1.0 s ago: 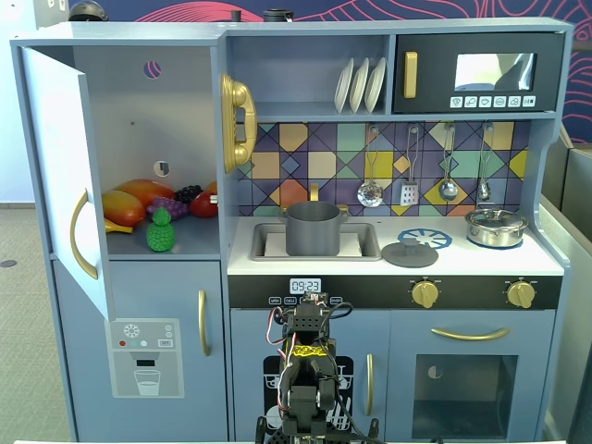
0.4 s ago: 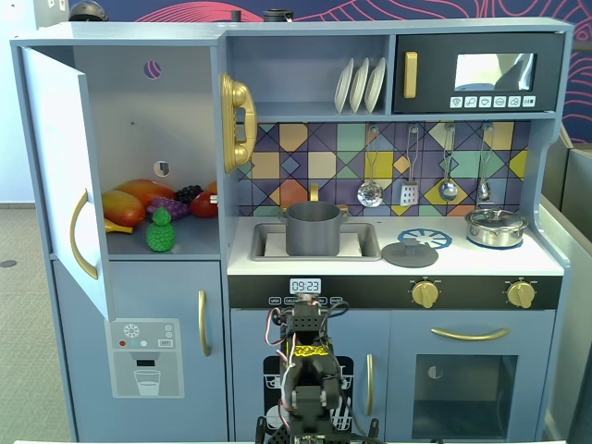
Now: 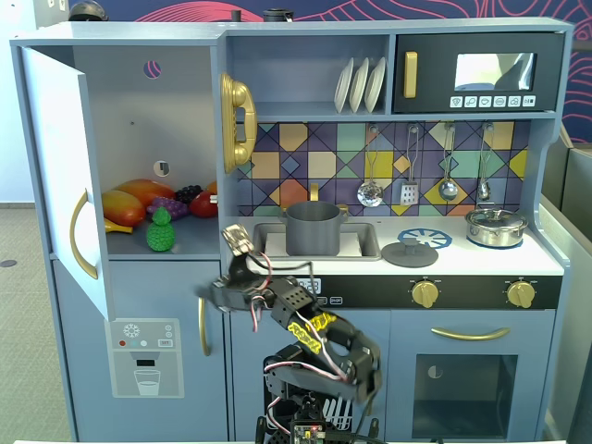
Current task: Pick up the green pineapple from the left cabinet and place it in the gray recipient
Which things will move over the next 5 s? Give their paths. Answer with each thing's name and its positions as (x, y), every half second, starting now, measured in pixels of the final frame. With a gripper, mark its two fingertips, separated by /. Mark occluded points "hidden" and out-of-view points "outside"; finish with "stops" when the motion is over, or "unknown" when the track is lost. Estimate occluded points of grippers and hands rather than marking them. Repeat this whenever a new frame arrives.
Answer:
green toy pineapple: (161, 231) (161, 231) (161, 231) (161, 231) (161, 231) (162, 230) (164, 228) (189, 219) (233, 201) hidden hidden
black robot gripper: (193, 291)/(203, 288) (148, 264)/(185, 246) (145, 253)/(186, 239) (144, 242)/(184, 232) (138, 241)/(177, 230) (136, 237)/(173, 227) (146, 235)/(174, 227) (171, 231)/(199, 220) (238, 205)/(267, 197) (279, 193)/(306, 190) (287, 192)/(317, 192)

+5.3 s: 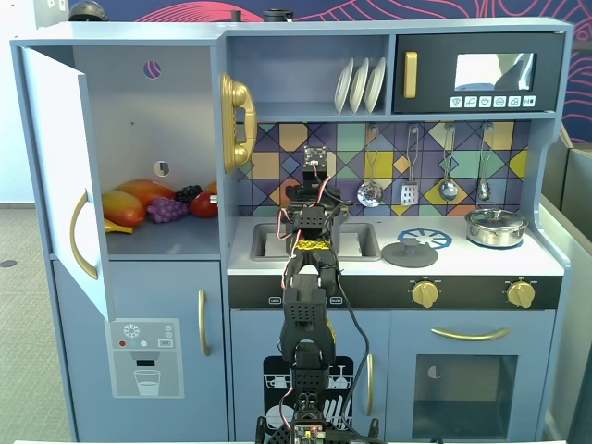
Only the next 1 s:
black robot gripper: (292, 191)/(324, 192) (297, 235)/(318, 235) (301, 278)/(311, 278)

